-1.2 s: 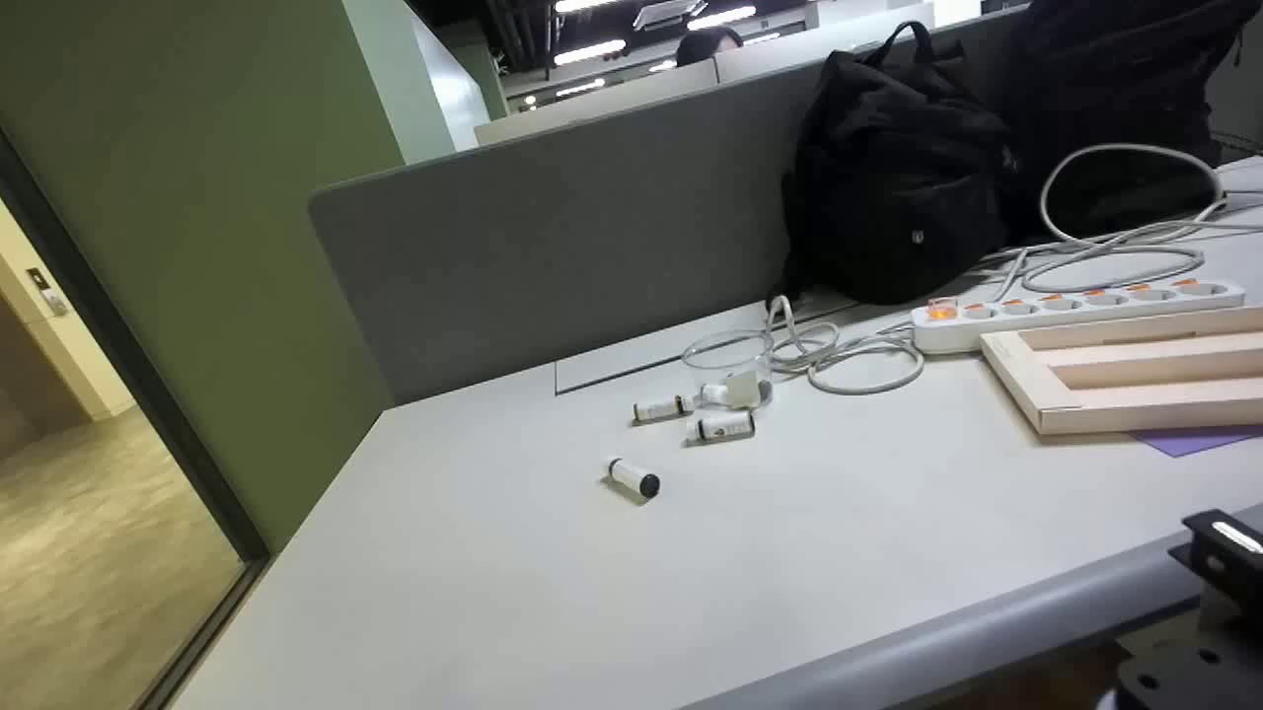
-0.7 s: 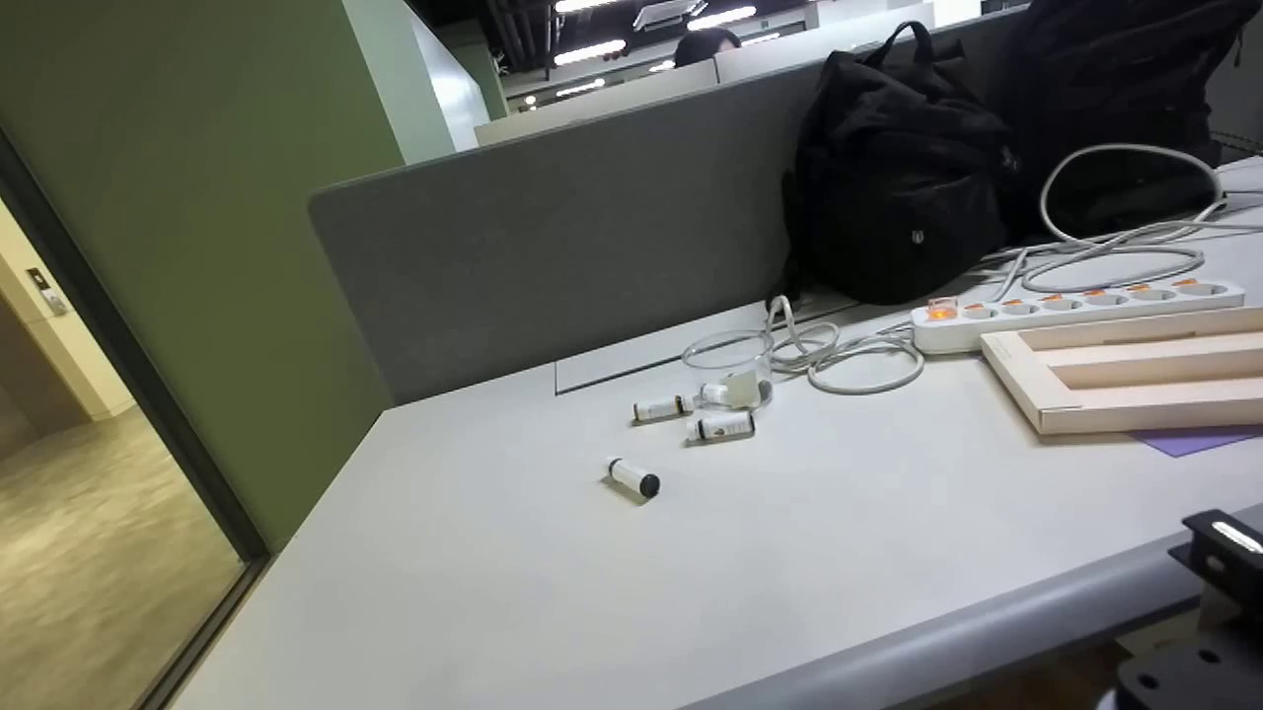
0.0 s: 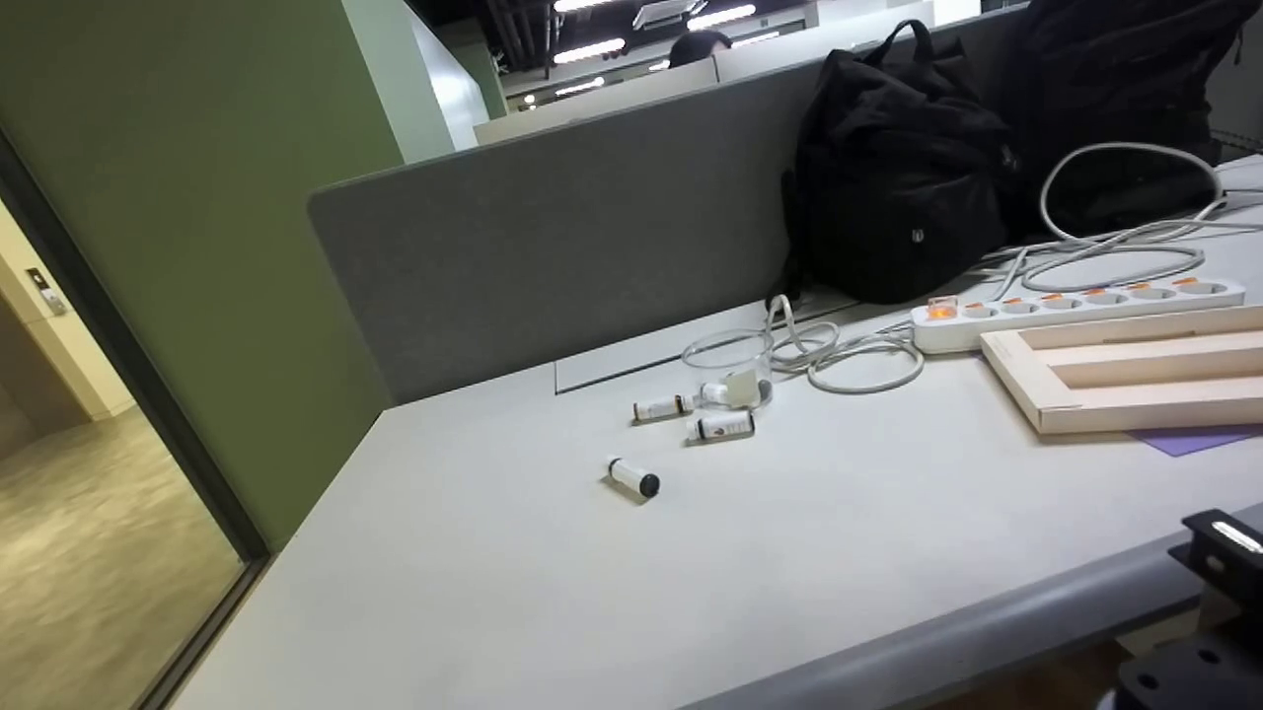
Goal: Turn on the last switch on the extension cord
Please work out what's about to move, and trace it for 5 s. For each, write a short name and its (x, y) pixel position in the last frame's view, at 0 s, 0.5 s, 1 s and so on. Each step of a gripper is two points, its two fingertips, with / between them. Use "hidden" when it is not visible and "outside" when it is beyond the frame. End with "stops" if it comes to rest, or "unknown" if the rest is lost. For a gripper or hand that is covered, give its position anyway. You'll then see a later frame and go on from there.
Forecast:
black robot gripper: outside (1002, 26)/(1141, 4) (1010, 39)/(1148, 15) (1009, 47)/(1141, 24) (1035, 129)/(1124, 117) (1087, 217)/(1123, 215) (1136, 255)/(1146, 257) (1161, 253)/(1172, 254) (1174, 258)/(1186, 258) (1185, 268)/(1197, 268) (1180, 273)/(1192, 273)

